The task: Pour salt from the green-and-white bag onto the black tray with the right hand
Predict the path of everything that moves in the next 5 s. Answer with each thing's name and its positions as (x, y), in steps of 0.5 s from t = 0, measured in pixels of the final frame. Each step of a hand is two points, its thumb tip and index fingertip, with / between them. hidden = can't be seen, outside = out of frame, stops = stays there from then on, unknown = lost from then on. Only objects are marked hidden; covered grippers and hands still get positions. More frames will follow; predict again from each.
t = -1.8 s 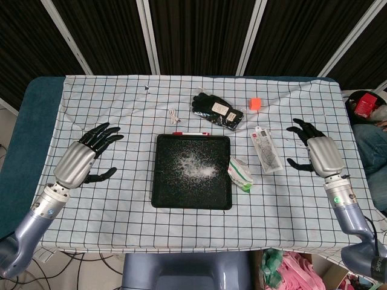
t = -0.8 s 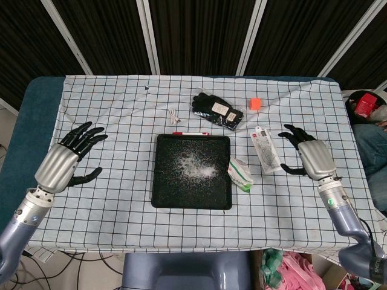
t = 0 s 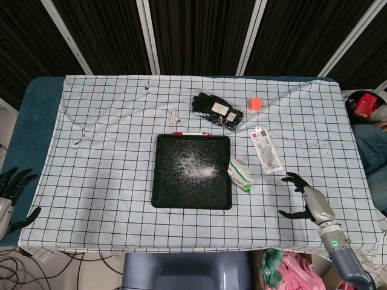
green-and-white salt bag: (241, 174) (241, 174) (241, 174) (241, 173) (241, 173) (247, 170) (249, 166) (261, 160) (256, 160) (250, 161) (247, 162)
left hand: (40, 208)/(38, 176) (36, 206)/(32, 174) (33, 204)/(28, 173) (31, 204)/(27, 172) (32, 204)/(27, 172) (33, 204)/(28, 172) (32, 204)/(27, 172) (30, 204)/(25, 172) stops
right hand: (279, 211)/(281, 179) (259, 201)/(265, 172) (243, 186)/(251, 157) (237, 184)/(245, 156) (234, 182)/(242, 155) (238, 176)/(247, 158) (240, 171)/(251, 154) (254, 165)/(260, 147) (254, 167)/(251, 147) (251, 167)/(243, 148) (253, 168)/(240, 150)

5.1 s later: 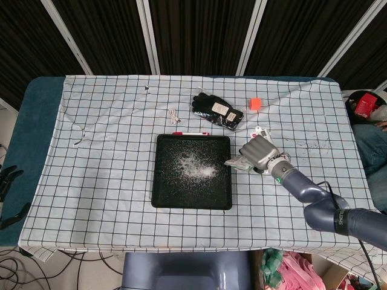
green-and-white salt bag: (247, 162) (242, 163) (237, 163) (233, 165) (226, 165) (226, 162) (240, 159) (254, 160) (258, 164) (252, 168) (247, 170)
right hand: (253, 168)/(239, 151) (251, 168)/(236, 152) (244, 168)/(227, 153) (240, 169)/(223, 155) (234, 171)/(219, 153) (229, 168)/(224, 149) (237, 164)/(238, 145) (249, 164)/(252, 145) (253, 168)/(255, 150) (247, 172)/(249, 154) (241, 173)/(245, 155)

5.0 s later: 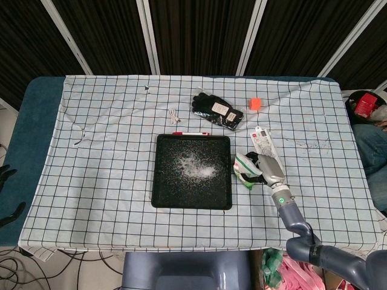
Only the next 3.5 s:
right hand: (241, 173)/(245, 155) (243, 179)/(245, 154) (244, 184)/(247, 158) (244, 189)/(245, 163) (251, 192)/(249, 167) (260, 197)/(258, 170) (290, 192)/(288, 162) (308, 190)/(307, 158)

